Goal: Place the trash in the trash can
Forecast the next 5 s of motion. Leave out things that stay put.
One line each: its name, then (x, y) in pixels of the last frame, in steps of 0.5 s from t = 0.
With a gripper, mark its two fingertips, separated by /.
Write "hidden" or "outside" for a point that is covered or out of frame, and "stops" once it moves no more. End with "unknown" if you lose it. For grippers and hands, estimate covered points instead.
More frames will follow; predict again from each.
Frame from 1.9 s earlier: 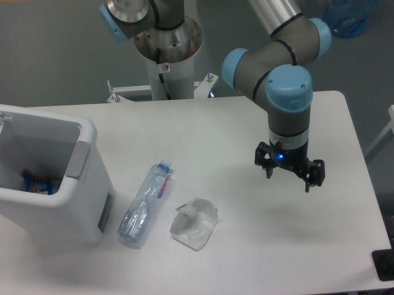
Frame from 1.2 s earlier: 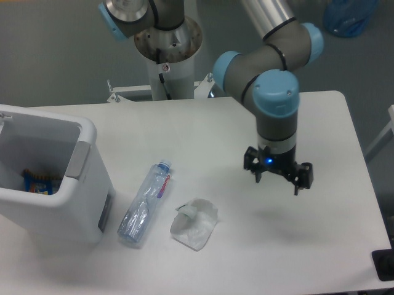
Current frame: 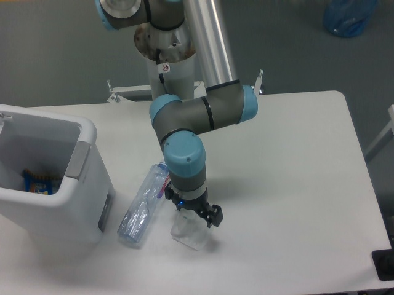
crumpled white plastic wrapper: (195, 224) (207, 226) (207, 227) (197, 230) (121, 189) (58, 169) (37, 171) (44, 179) stops
gripper: (210, 224)/(182, 208) (196, 222)/(193, 221) (191, 224)/(191, 224) (178, 223)/(178, 223) (94, 183)/(94, 183) (13, 139)/(9, 137) (23, 144)/outside (127, 179)/(83, 154) (198, 229)/(157, 212) (186, 240)/(149, 227) (156, 239)/(123, 226)

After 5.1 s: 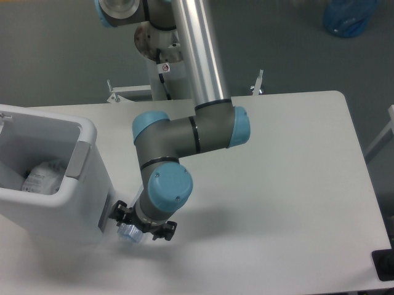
clear plastic bottle: (145, 203) (145, 203) (147, 204) (152, 209) (144, 208) (103, 186) (63, 165) (25, 148) (40, 157) (36, 163) (36, 163)
gripper: (153, 236)/(120, 223) (154, 237)/(123, 224) (146, 238)/(132, 233) (144, 241)/(139, 240) (149, 240)/(144, 238) (126, 217)/(119, 213) (58, 169)/(50, 163) outside outside (69, 179)/(27, 137) (225, 197)/(183, 173)

